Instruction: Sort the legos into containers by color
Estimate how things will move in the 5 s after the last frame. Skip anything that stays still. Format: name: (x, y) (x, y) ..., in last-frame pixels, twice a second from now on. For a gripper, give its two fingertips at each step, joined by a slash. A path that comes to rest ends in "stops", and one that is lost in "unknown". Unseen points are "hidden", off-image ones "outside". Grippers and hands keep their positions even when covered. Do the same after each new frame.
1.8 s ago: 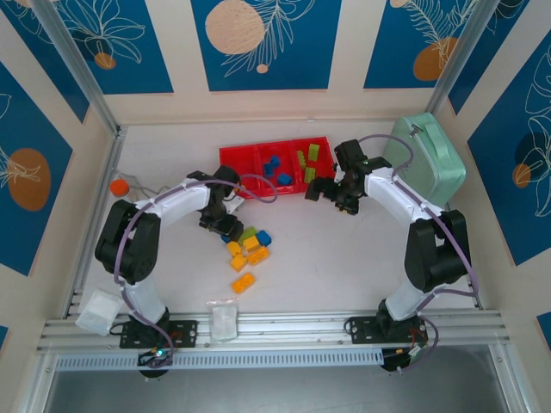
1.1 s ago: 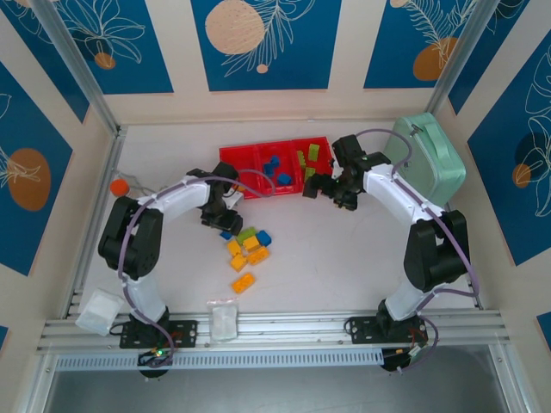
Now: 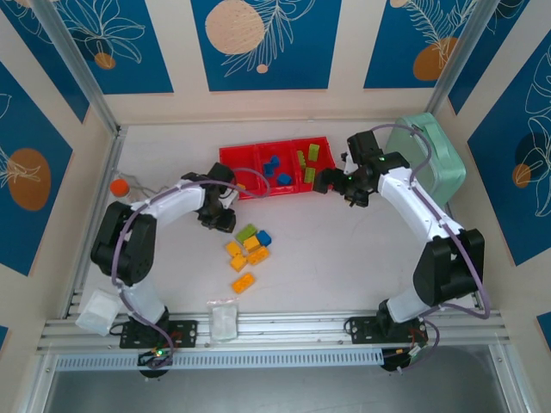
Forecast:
blue lego brick: (263, 238) (263, 238) (263, 238) (263, 238) (263, 238) (263, 238) (274, 238) (285, 238) (291, 233) (287, 220) (284, 208)
robot's left gripper: (219, 227)/(227, 229) (245, 164)/(254, 165) (272, 161)/(280, 161) (267, 158)/(292, 160) (238, 206)/(265, 208) (193, 218)/(223, 217) (177, 228)/(207, 225) (176, 232)/(207, 229) (174, 236)/(205, 235) (179, 239)/(209, 239) (179, 237)/(208, 238)
robot's right gripper: (320, 191)/(347, 199) (341, 182)/(369, 194) (349, 194)/(376, 208) (340, 194)/(366, 208) (304, 206)/(330, 216) (253, 231)/(280, 227) (266, 235)/(293, 228) (288, 235)/(315, 229) (283, 243)/(306, 235) (291, 243)/(301, 238) (280, 197)/(288, 195)

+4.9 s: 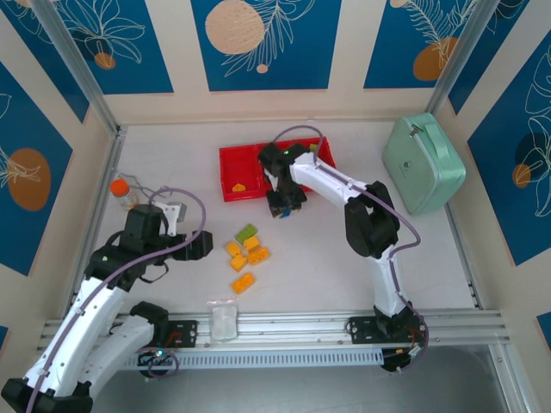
blue lego brick: (285, 211) (278, 196) (271, 182) stops
robot's left gripper: (180, 238)/(209, 238) (179, 237)/(208, 238) (179, 237)/(208, 238) (186, 242)/(215, 242) (200, 253)/(230, 250) (211, 243)/(237, 240) (217, 246)/(240, 244) (221, 252)/(240, 252) (224, 248)/(236, 247) (220, 229)/(231, 228) (228, 172)/(238, 171)
robot's right gripper: (282, 215)/(290, 212) (278, 170)/(286, 170) (266, 171)/(286, 174) (275, 170)/(302, 173) (288, 196)/(316, 200) (296, 203)/(325, 204) (300, 208)/(329, 208) (302, 208)/(331, 208) (305, 208)/(335, 208) (307, 199)/(337, 200) (319, 192)/(350, 196)

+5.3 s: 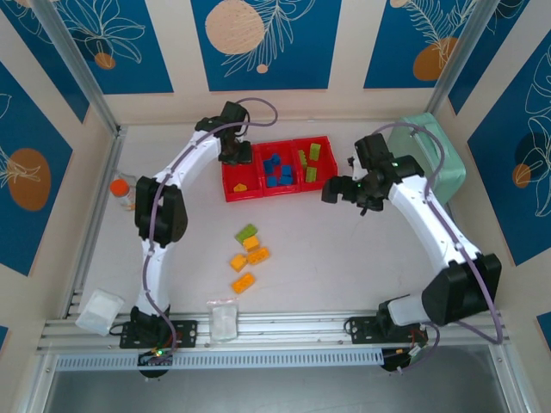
square yellow lego brick: (238, 262) (238, 262) (238, 262) (238, 262) (238, 262) (237, 259) (234, 236) (235, 172) stops
robot's left gripper: (238, 161)/(246, 161) (226, 160)/(253, 161) (217, 213)/(245, 218) (221, 252)/(245, 263) (230, 260)/(245, 269) (235, 263)/(243, 266) (231, 233)/(238, 236) (235, 166)/(243, 168) (229, 156)/(242, 160) (218, 170)/(246, 176) (222, 218)/(247, 227)
robot's right gripper: (330, 199)/(361, 203) (340, 193)/(369, 203) (319, 194)/(347, 204) (311, 191)/(337, 202) (312, 191)/(338, 202) (313, 189)/(339, 200) (316, 187)/(342, 199) (324, 191)/(350, 203) (335, 193)/(361, 207) (333, 193)/(359, 207) (317, 199)/(344, 211)

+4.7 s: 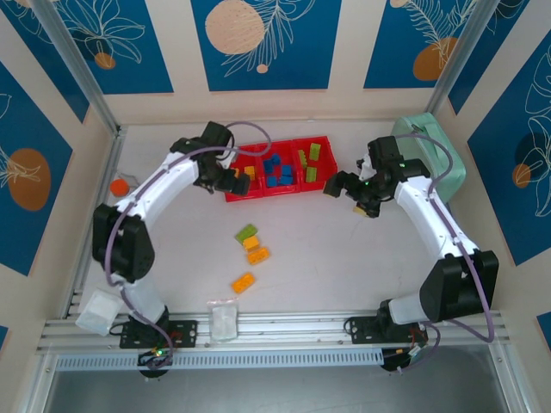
square yellow lego brick: (251, 244) (251, 244) (251, 244) (250, 245) (247, 241) hidden hidden (244, 163) stops
robot's left gripper: (214, 184)/(243, 190) (225, 230)/(249, 234) (240, 244)/(262, 242) (241, 248)/(257, 246) (241, 245)/(253, 245) (235, 194)/(247, 195) (233, 163)/(244, 165) (223, 152)/(251, 159) (210, 200)/(239, 204) (236, 259)/(259, 274) (237, 281)/(255, 295)
robot's right gripper: (328, 195)/(355, 209) (311, 199)/(338, 209) (311, 201)/(339, 209) (317, 207)/(345, 213) (317, 206)/(345, 213) (312, 199)/(340, 206) (318, 209)/(347, 217) (307, 218)/(336, 224) (299, 213)/(328, 217) (312, 198)/(342, 206) (327, 190)/(357, 201)

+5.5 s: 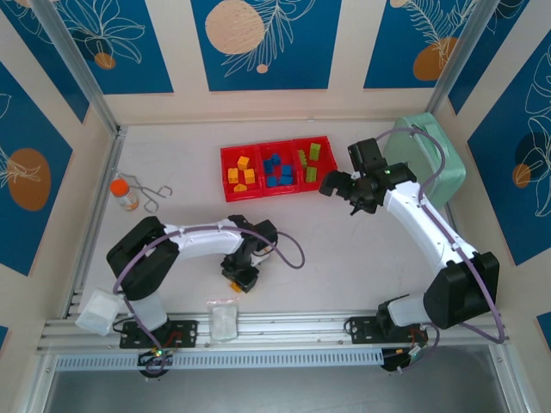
long yellow lego brick: (241, 282) (247, 239) (242, 213) (236, 188) (234, 177) stops
robot's left gripper: (236, 283)/(243, 289) (245, 236)/(253, 240) (243, 178)/(251, 180) (225, 170)/(246, 174) (215, 168)/(244, 174) (219, 209)/(247, 219) (250, 235)/(271, 253) (254, 250)/(270, 266) (255, 255)/(265, 267) (253, 257)/(258, 262) (252, 212)/(258, 215)
robot's right gripper: (329, 191)/(359, 202) (340, 193)/(369, 206) (356, 205)/(385, 221) (363, 212)/(390, 229) (356, 212)/(383, 229) (339, 207)/(365, 222) (331, 206)/(358, 219) (337, 204)/(365, 218) (338, 206)/(365, 221) (339, 206)/(366, 221) (352, 200)/(378, 216)

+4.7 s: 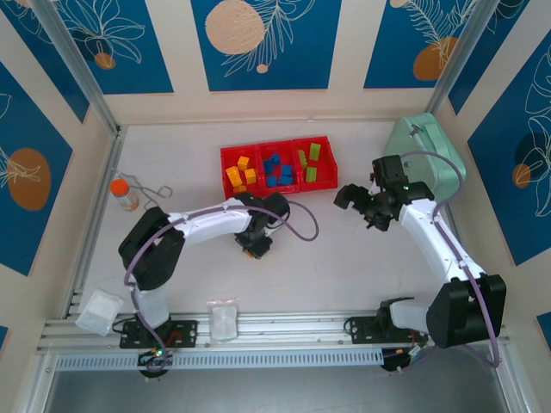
long yellow lego brick: (255, 249) hidden hidden hidden hidden (243, 161) stops
robot's left gripper: (250, 247)/(256, 252) (246, 184)/(253, 186) (241, 159)/(247, 161) (234, 157)/(240, 158) (227, 153)/(248, 159) (216, 176)/(245, 181) (223, 216)/(251, 219) (240, 218)/(261, 231) (239, 228)/(254, 240) (236, 236)/(243, 241) (246, 228)/(253, 232)
robot's right gripper: (342, 205)/(369, 219) (359, 197)/(386, 214) (375, 202)/(402, 220) (376, 205)/(401, 224) (374, 207)/(400, 226) (371, 207)/(396, 227) (338, 206)/(365, 219) (341, 201)/(369, 212) (345, 204)/(374, 215) (347, 200)/(376, 211) (354, 198)/(384, 209)

